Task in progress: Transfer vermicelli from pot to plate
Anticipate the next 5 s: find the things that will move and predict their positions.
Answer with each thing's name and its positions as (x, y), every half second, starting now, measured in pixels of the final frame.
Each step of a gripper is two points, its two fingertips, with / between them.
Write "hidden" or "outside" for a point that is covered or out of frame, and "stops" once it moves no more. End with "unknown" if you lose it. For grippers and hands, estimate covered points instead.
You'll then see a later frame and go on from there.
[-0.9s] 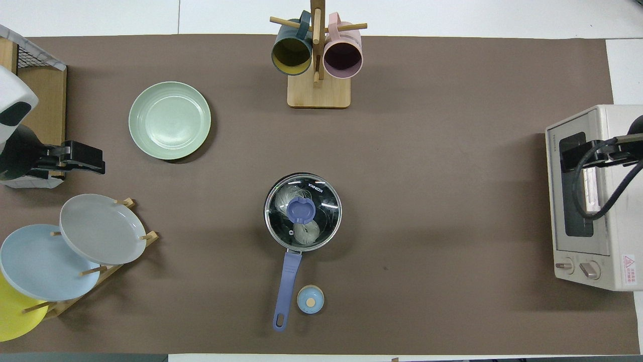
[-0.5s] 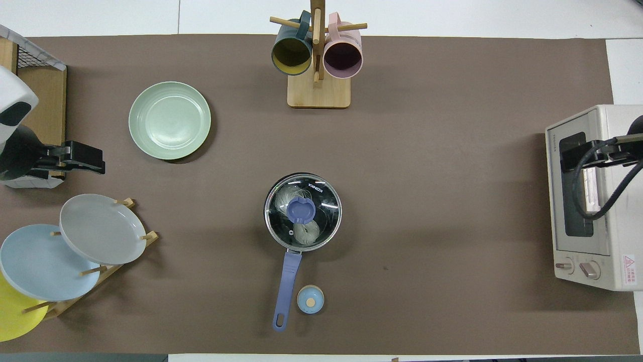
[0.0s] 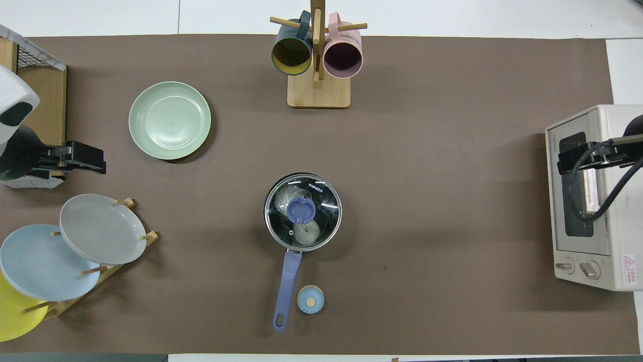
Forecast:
glass lid with blue knob: (302, 211) (302, 211) (302, 211) (302, 211) hidden hidden hidden hidden hidden (343, 169) (391, 154)
robot's left gripper: (99, 166)/(45, 171) (99, 166)/(45, 171) (98, 166)/(44, 171) (92, 163)/(38, 169) (84, 162)/(30, 170) (84, 162)/(30, 170) (84, 162)/(30, 170) (84, 162)/(30, 170) (86, 162)/(31, 169) (86, 161)/(31, 168) (132, 160)/(81, 167)
robot's right gripper: (618, 161)/(561, 167) (560, 158)/(506, 168) (427, 159)/(374, 166) (329, 180)/(283, 182) (322, 194)/(280, 197) (324, 202)/(283, 205) (323, 205)/(284, 209) (321, 207)/(286, 211) (317, 208)/(289, 211) (333, 185)/(304, 188) (413, 141)/(384, 149)

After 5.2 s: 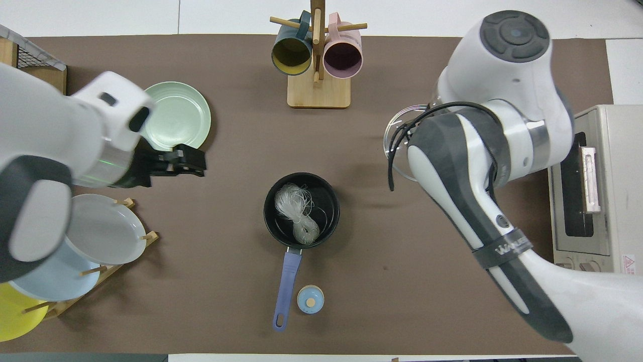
glass lid with blue knob: (424, 144) (456, 141) (461, 158) (455, 173) stops
white vermicelli bundle: (298, 213) (298, 213) (298, 213) (298, 213) (299, 212) (274, 200) (205, 169) (162, 137) (169, 127) stops
robot's left gripper: (214, 172)/(165, 182) (328, 213)/(290, 221) (321, 205)/(284, 213) (322, 204)/(286, 211) (308, 203)/(294, 205) (286, 189)/(281, 190) (164, 131)/(158, 133) (147, 106)/(142, 108) (165, 112)/(160, 113) (169, 105)/(148, 108) (108, 114)/(59, 121)
robot's right gripper: (449, 131)/(421, 141) (477, 137)/(452, 146) (476, 157)/(452, 166) (473, 164)/(448, 174) (486, 153)/(452, 167) (538, 143)/(495, 158) (598, 168)/(545, 178) (596, 171)/(543, 179) (606, 172)/(554, 178) stops

